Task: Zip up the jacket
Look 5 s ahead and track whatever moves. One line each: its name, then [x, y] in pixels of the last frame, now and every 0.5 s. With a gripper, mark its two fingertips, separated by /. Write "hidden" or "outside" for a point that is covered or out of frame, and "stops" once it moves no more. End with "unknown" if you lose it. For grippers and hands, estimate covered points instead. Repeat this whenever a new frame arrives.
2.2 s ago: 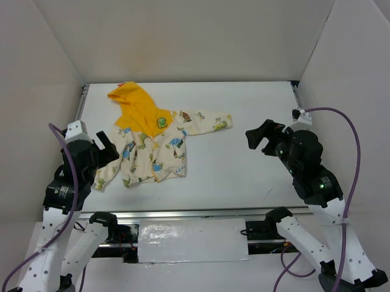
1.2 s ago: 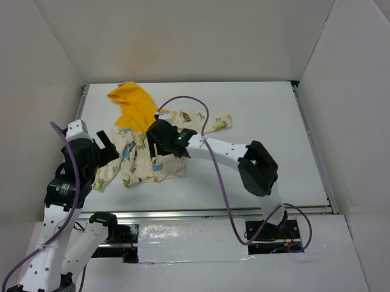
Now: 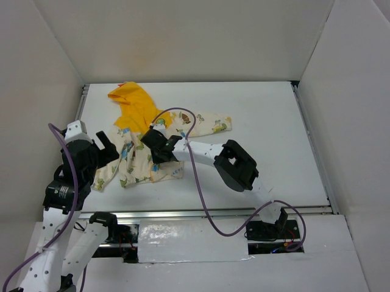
yellow and cream hooded jacket: [153, 138] [155, 139] [157, 140] [157, 140] [157, 140] [157, 140] [157, 140] [157, 141] [157, 143] stops
robot's left gripper: [91, 154]/[113, 145] [94, 153]/[116, 145] [130, 161]/[148, 157] [148, 175]/[162, 172] [149, 175]/[161, 173] [150, 175]/[160, 173] [155, 167]/[155, 167] [149, 164]/[149, 164] [140, 165]/[140, 165] [139, 166]/[139, 166] [143, 168]/[143, 168]
robot's right gripper: [158, 160]/[159, 160] [166, 150]/[166, 150] [190, 158]/[199, 156] [191, 147]/[204, 146] [193, 150]/[207, 148] [193, 151]/[206, 149] [192, 153]/[204, 150] [170, 169]/[182, 165] [168, 172]/[178, 169] [179, 179]/[184, 177] [181, 179]/[181, 179]

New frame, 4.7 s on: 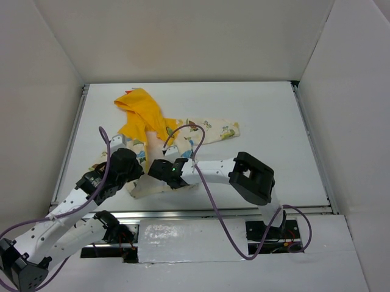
robot's left gripper: [140, 167]/[140, 167] [151, 167]/[151, 167] [158, 169]/[158, 169] [158, 169]/[158, 169] [158, 169]/[158, 169] [158, 169]/[158, 169] [158, 165]/[158, 165] [158, 163]/[158, 163] stops
robot's right gripper: [181, 181]/[181, 181] [187, 159]/[187, 159] [197, 174]/[203, 172] [193, 175]/[200, 173] [196, 183]/[202, 181] [195, 180]/[195, 180] [180, 172]/[180, 172] [171, 168]/[171, 168] [173, 167]/[173, 167] [172, 167]/[172, 167] [174, 164]/[174, 164]

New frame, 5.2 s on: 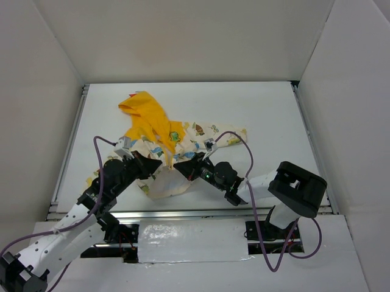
robot's left gripper: [160, 160]/[160, 160] [161, 162]/[161, 162] [161, 164]/[161, 164] [161, 163]/[161, 163] [163, 165]/[163, 165] [167, 167]/[167, 167] [167, 169]/[167, 169] [164, 168]/[164, 168] [166, 170]/[166, 170] [169, 171]/[169, 171] [164, 171]/[164, 171]

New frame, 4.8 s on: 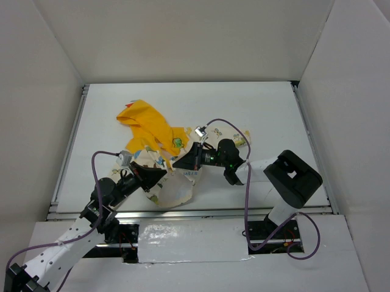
robot's left gripper: [165, 170]/[165, 170] [165, 173]/[165, 173] [166, 171]/[172, 176] [167, 172]/[169, 175] [167, 173]/[171, 176] [169, 174]/[169, 174] [170, 172]/[170, 172] [170, 169]/[170, 169] [172, 173]/[172, 173] stops
robot's right gripper: [173, 165]/[173, 165] [174, 167]/[174, 167] [175, 168]/[175, 168] [175, 169]/[175, 169] [175, 169]/[175, 169] [175, 169]/[175, 169] [174, 164]/[174, 164] [170, 157]/[171, 157] [183, 147]/[188, 143] [182, 185]/[186, 182] [177, 178]/[181, 175]

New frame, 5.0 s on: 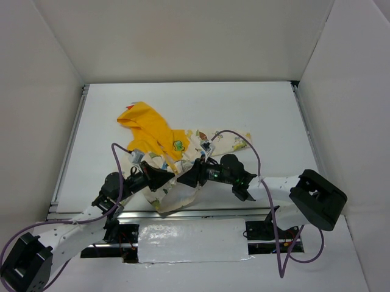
yellow and cream hooded jacket: [170, 158] [170, 158] [170, 158] [170, 158] [170, 158] [169, 156] [170, 156] [183, 143] [197, 133] [202, 134] [202, 136]
robot's left gripper: [173, 173]/[173, 173] [174, 172]/[174, 172] [173, 172]/[173, 172] [173, 172]/[173, 172] [173, 172]/[173, 172] [172, 171]/[172, 171] [173, 172]/[173, 172] [171, 174]/[171, 174] [173, 153]/[173, 153] [162, 163]/[177, 163] [103, 125]/[121, 111]
robot's right gripper: [177, 179]/[181, 176] [176, 175]/[177, 174] [177, 177]/[177, 177] [176, 177]/[176, 177] [173, 175]/[173, 175] [171, 167]/[171, 167] [167, 156]/[167, 156] [180, 102]/[180, 102] [206, 82]/[206, 82] [210, 66]/[217, 81] [238, 66]/[255, 74]

